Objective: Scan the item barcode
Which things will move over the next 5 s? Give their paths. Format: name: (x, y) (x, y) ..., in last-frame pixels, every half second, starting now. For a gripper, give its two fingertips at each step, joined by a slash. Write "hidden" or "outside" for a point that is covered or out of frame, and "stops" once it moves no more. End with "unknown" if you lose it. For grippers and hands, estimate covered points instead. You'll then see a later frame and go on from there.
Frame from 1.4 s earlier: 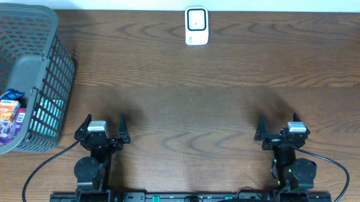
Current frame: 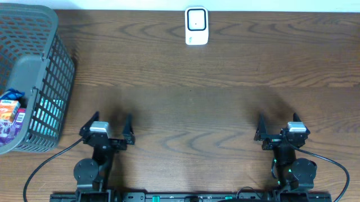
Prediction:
small orange tissue pack: (7, 111) (7, 111) (7, 111) (7, 111) (7, 111) (7, 111) hidden hidden (2, 20) (120, 22) hidden
left gripper: (98, 111)/(130, 114) (100, 102)/(134, 117) (56, 38)/(109, 43) (0, 33)/(16, 50) (0, 93)/(7, 94) (1, 97)/(20, 102) (2, 105)/(19, 109) (0, 91)/(16, 96) (0, 33)/(11, 40) (111, 23)/(126, 31) (167, 56)/(183, 62)

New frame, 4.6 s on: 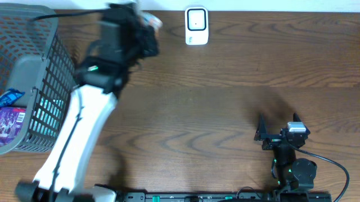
small orange tissue pack: (150, 23) hidden (184, 80) (184, 80) (184, 80) (184, 80) (184, 80) (184, 80) (184, 80) (184, 80) hidden
purple and red packet: (9, 126) (9, 126) (9, 126) (9, 126) (9, 126) hidden hidden hidden hidden (162, 46) (188, 66)
blue Oreo packet: (8, 99) (8, 99) (8, 99) (8, 99) (8, 99) hidden hidden hidden (5, 105) stops
left gripper: (138, 24)/(155, 33) (167, 55)/(183, 62) (165, 53)/(184, 61) (92, 64)/(112, 73) (1, 79)/(21, 88) (4, 101)/(24, 108) (10, 109)/(21, 111) (10, 102)/(20, 105) outside (154, 45)/(163, 51) (182, 63)/(190, 68)

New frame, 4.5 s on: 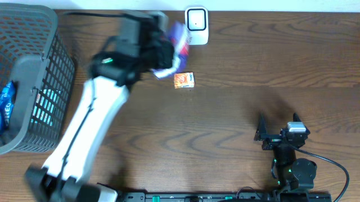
purple and red packet: (170, 50) (190, 67) (208, 83) stops
left gripper: (162, 48)/(171, 54) (183, 64)/(191, 69) (201, 79)/(211, 83) (88, 39)/(114, 47) (11, 49)/(31, 58) (6, 93)/(16, 100) (16, 99)/(29, 106) (22, 102)/(31, 108) (25, 103)/(31, 108) outside outside

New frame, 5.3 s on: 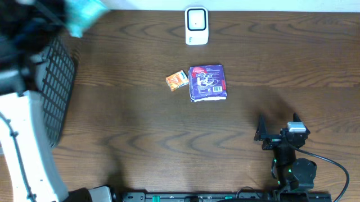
teal wipes packet: (83, 13) (143, 85) (155, 100) stops
blue Oreo packet: hidden (5, 105) (5, 105) hidden (5, 105) (6, 105) (6, 104) (13, 92) (27, 64) (35, 25) (139, 54)
left gripper: (61, 12)/(69, 20) (125, 48)/(142, 53) (100, 29)/(121, 36) (18, 31)/(35, 45) (0, 77)/(14, 84) (1, 93)/(13, 97) (2, 99)/(13, 102) (9, 90)/(18, 93) (23, 60)/(34, 65) (39, 20)/(56, 27) (134, 52)/(143, 56)

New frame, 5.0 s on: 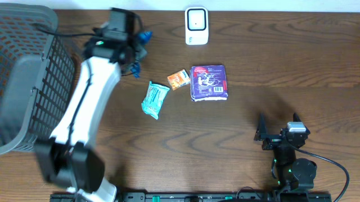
blue Oreo packet: (139, 54) (157, 79) (160, 79) stops
left gripper: (134, 52)/(143, 56) (151, 75)/(161, 78) (130, 52)/(150, 58) (107, 82)/(126, 86) stops
right gripper: (261, 114)/(295, 113) (261, 114)/(295, 113) (261, 114)/(295, 113) (261, 114)/(295, 113) (261, 114)/(295, 113) (261, 114)/(295, 112) (247, 116)/(272, 106) (261, 94)/(286, 89) (240, 85)/(255, 83) (220, 75)/(224, 78) (218, 75)/(220, 78)

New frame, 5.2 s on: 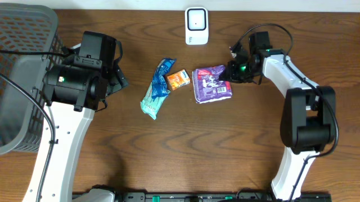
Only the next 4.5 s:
purple and red packet: (212, 84) (267, 68) (259, 72) (249, 79) (241, 86) (241, 86) (240, 86) (221, 75) (204, 38) (201, 17)
right gripper: (219, 75)/(221, 79) (264, 65)/(269, 68) (247, 72)/(254, 71) (232, 68)/(245, 65) (236, 61)/(249, 61) (246, 76)/(250, 80) (243, 86)/(246, 89) (226, 76)/(229, 79) (209, 42)/(212, 46) (204, 26)/(206, 31)

